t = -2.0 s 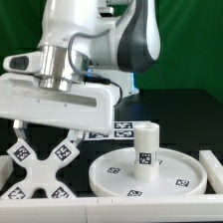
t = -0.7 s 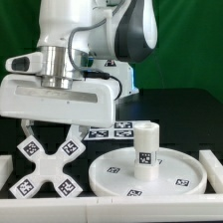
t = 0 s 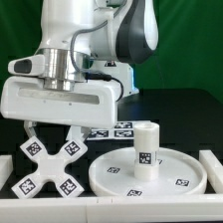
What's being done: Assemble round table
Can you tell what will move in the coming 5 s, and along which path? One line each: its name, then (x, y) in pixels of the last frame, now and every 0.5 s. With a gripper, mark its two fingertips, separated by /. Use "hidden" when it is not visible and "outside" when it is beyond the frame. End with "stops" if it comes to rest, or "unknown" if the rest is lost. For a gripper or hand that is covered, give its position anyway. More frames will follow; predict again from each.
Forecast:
white cross-shaped table base: (51, 167) (60, 166) stops
gripper: (37, 147)/(73, 152) (46, 135)/(80, 134) (43, 131)/(79, 130) (39, 132)/(76, 130) (44, 135)/(80, 134) (43, 136)/(78, 136) (38, 151)/(73, 155) (35, 156)/(69, 160) (40, 161)/(72, 166) (39, 166)/(71, 172) (45, 168)/(76, 174)

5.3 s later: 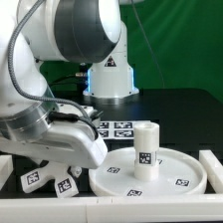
white cross-shaped table base: (59, 168) (63, 149) (84, 114) (113, 102) (132, 100) (148, 107) (150, 109) (148, 110) (146, 110) (147, 117) (147, 121)
gripper: (47, 168)/(74, 174) (50, 160)/(73, 164) (86, 102)/(113, 102) (98, 107)/(125, 108) (121, 100)/(149, 102) (138, 109)/(166, 110) (136, 111)/(164, 112) (135, 112)/(163, 113) (132, 110)/(160, 112) (134, 118)/(161, 120) (134, 123)/(162, 125)

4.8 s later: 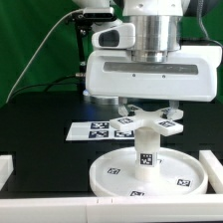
gripper: (134, 123)/(162, 125) (134, 123)/(162, 125) (139, 122)/(160, 127) (143, 121)/(155, 127) (142, 120)/(156, 128) (144, 103)/(167, 107) (136, 106)/(174, 105) (137, 112)/(176, 107) (133, 117)/(172, 113) (133, 123)/(172, 119) (137, 126)/(164, 124)

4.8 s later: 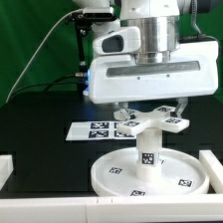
gripper: (134, 126)/(173, 123) (137, 125)/(164, 125) (141, 123)/(160, 128) (141, 123)/(160, 130) (139, 103)/(167, 107) (133, 107)/(172, 106) (131, 109)/(171, 105) (128, 115)/(167, 110) (134, 117)/(173, 113) (137, 118)/(174, 113) (138, 116)/(172, 110)

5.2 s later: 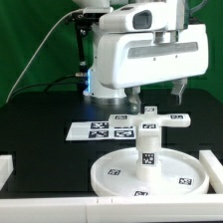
gripper: (142, 112)/(171, 105) (141, 115)/(167, 108) (138, 123)/(165, 116) (136, 126)/(166, 119) (138, 124)/(161, 121) (137, 122)/(164, 124) (141, 121)/(160, 127) (135, 109)/(167, 115) (127, 108)/(168, 107) (129, 111)/(168, 106) (136, 113)/(167, 106)

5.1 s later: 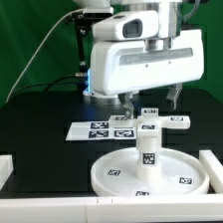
gripper: (136, 115)/(167, 107) (135, 123)/(166, 116) (140, 122)/(160, 118) (137, 122)/(161, 119) (136, 120)/(161, 121) (138, 118)/(159, 122) (144, 117)/(153, 123) (141, 108)/(165, 115) (135, 111)/(172, 114) (132, 114)/(172, 110) (134, 119)/(171, 115)

